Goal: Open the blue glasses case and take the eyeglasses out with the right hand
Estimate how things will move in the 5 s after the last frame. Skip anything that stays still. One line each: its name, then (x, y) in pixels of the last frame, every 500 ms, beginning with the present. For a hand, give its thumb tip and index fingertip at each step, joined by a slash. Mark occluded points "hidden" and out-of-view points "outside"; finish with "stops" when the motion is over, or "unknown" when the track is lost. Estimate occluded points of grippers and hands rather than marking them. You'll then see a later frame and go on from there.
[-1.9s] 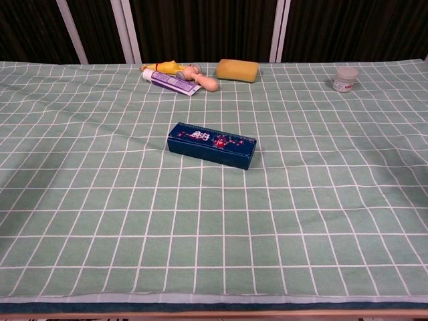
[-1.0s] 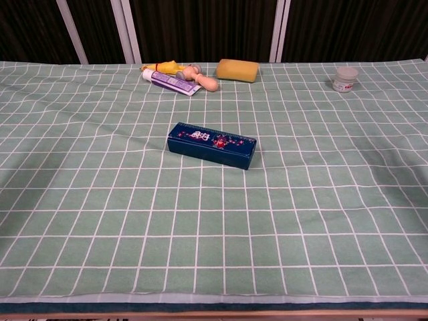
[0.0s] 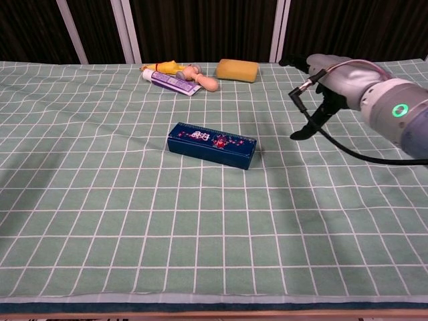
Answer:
right robot hand: (292, 137)/(280, 64) (253, 155)/(246, 89) (237, 162)/(233, 96) (234, 162)/(231, 97) (232, 161)/(229, 99) (227, 159)/(222, 110) (208, 155)/(202, 119) (200, 157)/(197, 126) (194, 159)/(191, 129) stops

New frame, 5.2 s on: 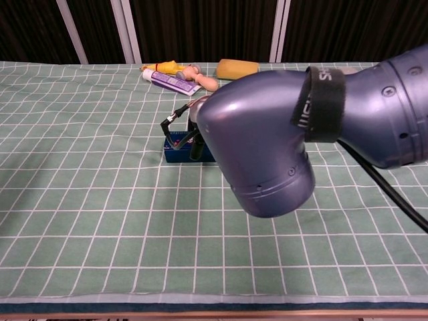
blue glasses case: (208, 146) (206, 144) (208, 143) (208, 142) (209, 139) (209, 139) (206, 141) (193, 153) (187, 176) (196, 199) (229, 213)
thin-framed eyeglasses: hidden hidden hidden hidden hidden hidden hidden hidden hidden (217, 197) (248, 201)
right robot hand: (195, 159)/(191, 131) (193, 155)/(189, 128) (197, 150)/(193, 127) (206, 137)/(201, 112) (210, 116)/(203, 85) (204, 131)/(193, 97) (207, 169)/(197, 137) (186, 185)/(179, 157) (202, 206)/(187, 180) (242, 227)/(220, 201) (287, 231)/(265, 204)

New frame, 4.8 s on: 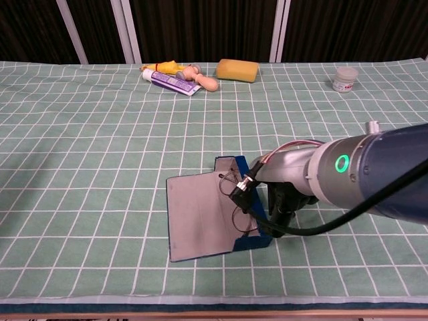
blue glasses case: (217, 209) (246, 218) (270, 213) (284, 206) (292, 202) (292, 202) (292, 202) (292, 203) (293, 204) stops
thin-framed eyeglasses: (239, 203) (263, 199) (276, 189) (279, 183) (282, 180) (282, 180) (281, 180) (281, 181) (282, 182) stops
right robot hand: (274, 235)/(253, 207) (306, 225)/(283, 200) (331, 212)/(309, 195) (337, 200)/(317, 186) (334, 189)/(318, 176) (319, 174)/(315, 155) (303, 171)/(293, 148) (294, 174)/(286, 159) (294, 175)/(286, 161) stops

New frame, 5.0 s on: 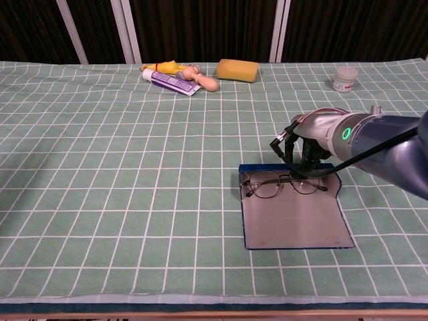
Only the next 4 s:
blue glasses case: (295, 206) (288, 200) (271, 183) (256, 161) (253, 153) (244, 139) (234, 128) (231, 133) (231, 133)
thin-framed eyeglasses: (284, 183) (277, 175) (262, 158) (250, 142) (265, 185) (274, 207) stops
right robot hand: (296, 176)/(289, 162) (287, 167)/(282, 153) (272, 150)/(268, 135) (261, 130)/(258, 115) (259, 124)/(256, 108) (250, 113)/(248, 97) (242, 104)/(240, 81) (280, 116)/(280, 55) (399, 142)/(395, 51)

